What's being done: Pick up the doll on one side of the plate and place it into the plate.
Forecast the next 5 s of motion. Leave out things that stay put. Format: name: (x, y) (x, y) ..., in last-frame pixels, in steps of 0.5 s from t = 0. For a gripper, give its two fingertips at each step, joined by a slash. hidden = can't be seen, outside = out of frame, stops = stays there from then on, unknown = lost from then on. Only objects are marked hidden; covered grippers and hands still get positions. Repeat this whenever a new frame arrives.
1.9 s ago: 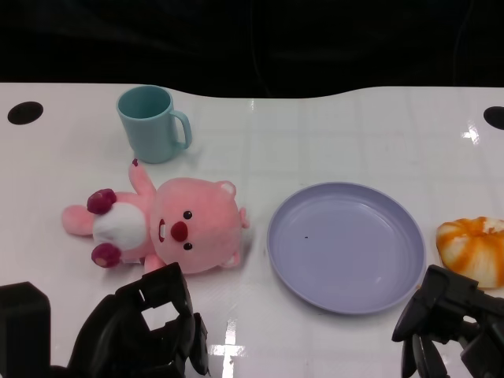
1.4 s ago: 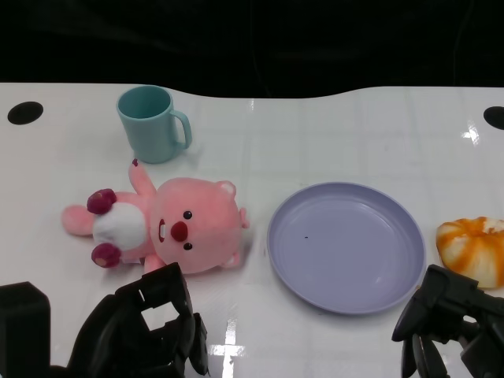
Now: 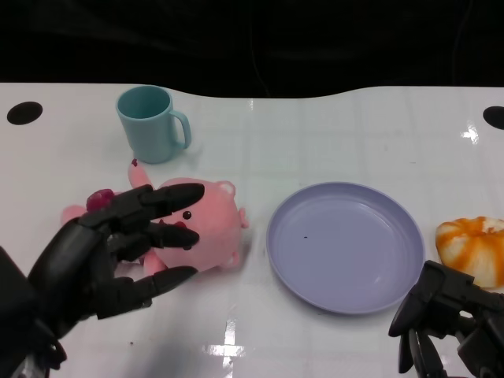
pink plush doll: (167, 225) (167, 225) (167, 225) (167, 225) (168, 223) (169, 220) (171, 220) (174, 228) (178, 238) (175, 226) (184, 205)
left gripper: (197, 270)/(204, 188) (176, 255)/(185, 151) (150, 249)/(169, 144) (141, 258)/(155, 157) (141, 259)/(151, 172) (141, 259)/(150, 186) (142, 257)/(150, 198) (146, 261)/(156, 204) (149, 268)/(161, 212) (143, 259)/(157, 196) (151, 238)/(166, 174)

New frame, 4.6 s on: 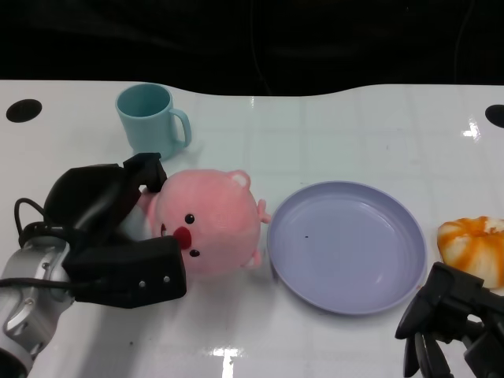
pink plush doll: (174, 222) (186, 201) (248, 194) (308, 191) (342, 204) (346, 226) (347, 242) stops
left gripper: (142, 256)/(156, 191) (153, 234)/(169, 169) (215, 226)/(228, 161) (275, 221)/(287, 158) (307, 233)/(317, 172) (313, 244)/(333, 168) (313, 248)/(342, 160) (311, 238)/(345, 132) (298, 227)/(320, 113) (262, 245)/(286, 135) (230, 235)/(250, 182)
right gripper: (439, 376)/(407, 376) (439, 376)/(407, 376) (435, 376)/(403, 376) (429, 376)/(398, 376) (425, 376)/(395, 376) (425, 376)/(395, 376) (425, 376)/(395, 376) (428, 376)/(398, 376) stops

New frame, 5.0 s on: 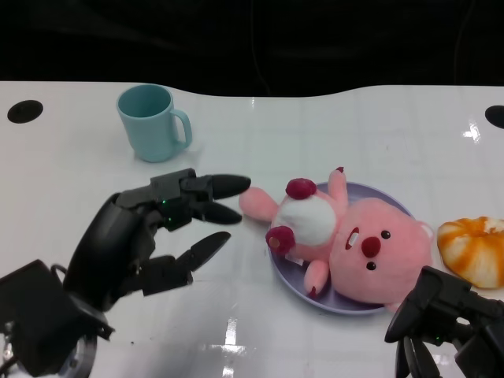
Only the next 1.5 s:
left gripper: (230, 235)/(250, 182) (206, 274)/(220, 268) (203, 301)/(222, 356) (194, 305)/(215, 363)

